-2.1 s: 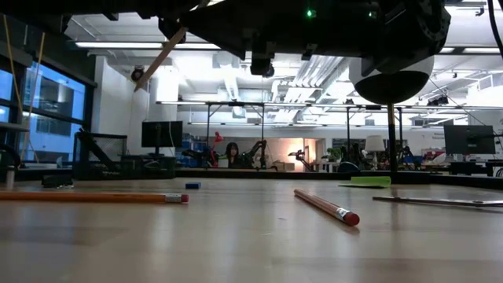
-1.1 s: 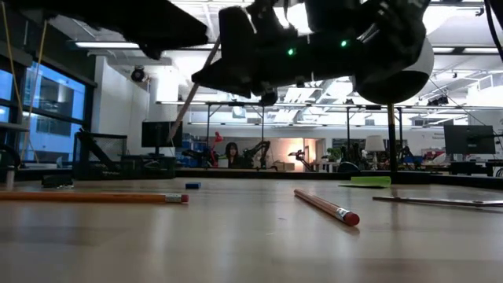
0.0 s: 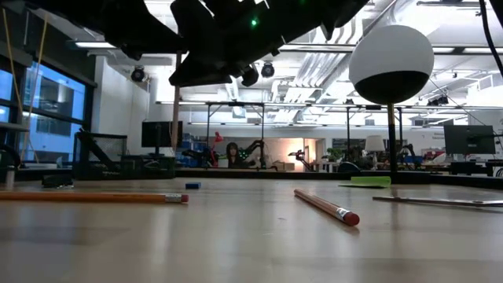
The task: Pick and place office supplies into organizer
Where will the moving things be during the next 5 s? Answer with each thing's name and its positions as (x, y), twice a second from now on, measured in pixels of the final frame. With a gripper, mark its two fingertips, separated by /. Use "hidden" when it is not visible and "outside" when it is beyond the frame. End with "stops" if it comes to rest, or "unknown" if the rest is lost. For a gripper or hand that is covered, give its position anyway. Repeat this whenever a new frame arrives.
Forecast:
orange pencil: (177, 97) (163, 85) (148, 73) (134, 83) (122, 98) (119, 112) (125, 126) (125, 133) (125, 135) (125, 135) (111, 138)
robot's left gripper: (188, 52)/(188, 50) (183, 49)/(183, 49) (157, 46)/(157, 46) (139, 69)/(139, 69) (130, 76)/(131, 76) (127, 99)/(128, 99) (120, 104)/(130, 107) (103, 103)/(111, 106) (126, 80)/(127, 80) (145, 108)/(145, 108) (137, 108)/(137, 108)
robot's right gripper: (171, 81)/(173, 81) (170, 85)/(177, 87) (170, 78)/(188, 81) (191, 91)/(202, 88) (198, 101)/(208, 98) (197, 99)/(207, 97) (197, 100)/(208, 97) (198, 101)/(208, 98) (197, 101)/(208, 98) (196, 100)/(207, 98) (202, 108)/(212, 105)

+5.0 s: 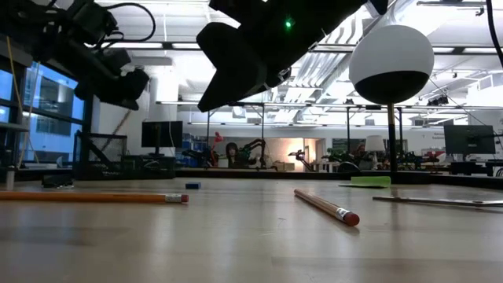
robot's left gripper: (137, 108)/(137, 108) (152, 81)/(152, 81) (159, 61)/(159, 61) (153, 63)/(153, 62) (148, 38)/(147, 37) (148, 29)/(147, 27) (148, 30)/(147, 29) (148, 35)/(147, 34) (148, 36)/(147, 34) (148, 37)/(147, 35) (148, 40)/(147, 38)
robot's right gripper: (202, 108)/(212, 105) (204, 108)/(214, 104) (182, 129)/(194, 131) (192, 161)/(205, 162) (193, 165)/(207, 165) (186, 174)/(201, 174) (181, 184)/(197, 181) (185, 195)/(201, 193) (190, 197)/(193, 196) (189, 185)/(191, 184) (193, 158)/(194, 158)

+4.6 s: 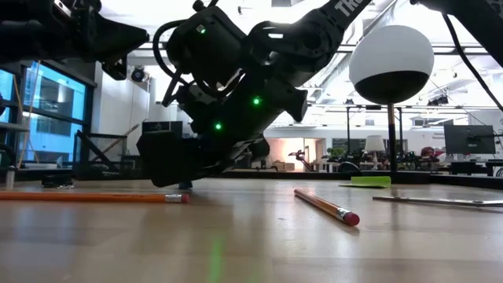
blue eraser: (186, 185) (185, 185) (185, 186) (185, 186) (182, 186) (182, 162) (181, 114) (164, 73) (152, 46) (154, 36) (155, 38)
robot's left gripper: (148, 37)/(147, 36) (148, 40)/(147, 38) (148, 39)/(147, 38) (148, 39)/(147, 38) (148, 39)/(147, 38) (149, 47)/(148, 46) (139, 46)/(137, 45) (144, 61)/(132, 62) (160, 53)/(142, 61) (164, 40)/(157, 46) (164, 42)/(164, 43)
robot's right gripper: (188, 182)/(191, 182) (193, 148)/(194, 148) (189, 178)/(201, 176) (176, 185)/(204, 184) (181, 193)/(192, 192) (178, 165)/(184, 164) (185, 102)/(190, 104) (165, 66)/(170, 71) (157, 38)/(161, 43) (152, 29)/(157, 35) (154, 32)/(159, 38)

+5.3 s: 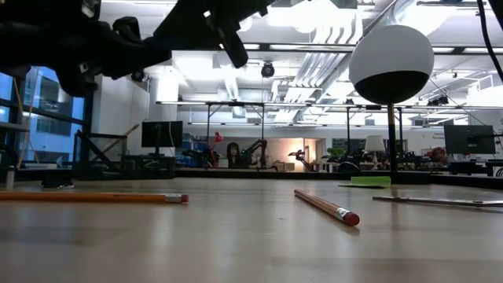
blue eraser: (156, 44) (156, 68) (155, 91) (148, 108) (122, 114) (111, 128) hidden hidden hidden hidden hidden
robot's left gripper: (170, 57)/(170, 57) (171, 86)/(171, 86) (153, 105)/(153, 105) (142, 111)/(142, 111) (112, 118)/(112, 119) (98, 134)/(98, 134) (95, 134)/(100, 137) (120, 121)/(123, 122) (145, 85)/(142, 81) (129, 88)/(114, 84) (121, 134)/(111, 130)
robot's right gripper: (157, 36)/(163, 44) (209, 49)/(217, 54) (226, 71)/(233, 71) (270, 130)/(274, 124) (259, 147)/(263, 141) (259, 147)/(263, 142) (262, 149)/(266, 144) (261, 151)/(265, 146) (279, 113)/(281, 110) (280, 88)/(283, 88) (309, 58)/(313, 58)

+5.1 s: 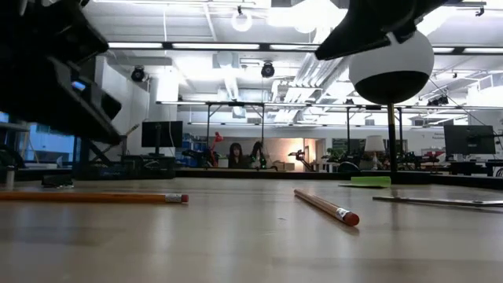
orange pencil: (88, 197) (88, 197) (87, 197) (89, 197) (94, 197) (130, 137) (158, 69) (167, 36) (169, 31) (170, 37) (178, 51)
robot's left gripper: (117, 142)/(108, 138) (98, 182)/(85, 181) (97, 196)/(79, 197) (102, 203)/(95, 205) (107, 200)/(103, 201) (133, 150)/(133, 150) (173, 41)/(172, 40) (179, 24)/(179, 22) (181, 20)/(180, 18) (181, 21)/(180, 19) (183, 34)/(182, 33)
robot's right gripper: (318, 55)/(323, 56) (326, 92)/(330, 94) (306, 56)/(306, 62) (302, 63)/(303, 68) (302, 67)/(304, 71) (309, 71)/(311, 81) (254, 38)/(257, 49) outside/(234, 21) outside outside outside

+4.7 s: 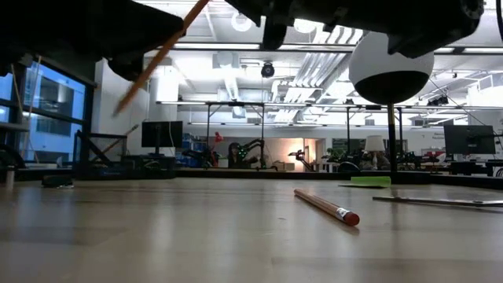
orange pencil: (171, 42) (181, 62) (179, 92) (173, 90) (173, 91) (168, 85) (154, 66) (159, 72) (157, 83) (139, 85) (124, 90)
robot's left gripper: (181, 24)/(181, 23) (182, 49)/(182, 48) (182, 57)/(176, 43) (184, 52)/(178, 36) (192, 58)/(192, 57) (193, 53)/(192, 52) (169, 48)/(169, 48) (171, 38)/(171, 38) (184, 65)/(184, 65) (152, 81)/(152, 81) (131, 87)/(131, 87)
robot's right gripper: outside (175, 6)/(175, 7) (154, 15)/(154, 16) (151, 3)/(151, 4) (152, 5)/(152, 6) (154, 18)/(160, 26) (173, 12)/(180, 19) (178, 8)/(185, 16) (189, 40)/(195, 46) (196, 60)/(202, 64) (197, 64)/(204, 67)

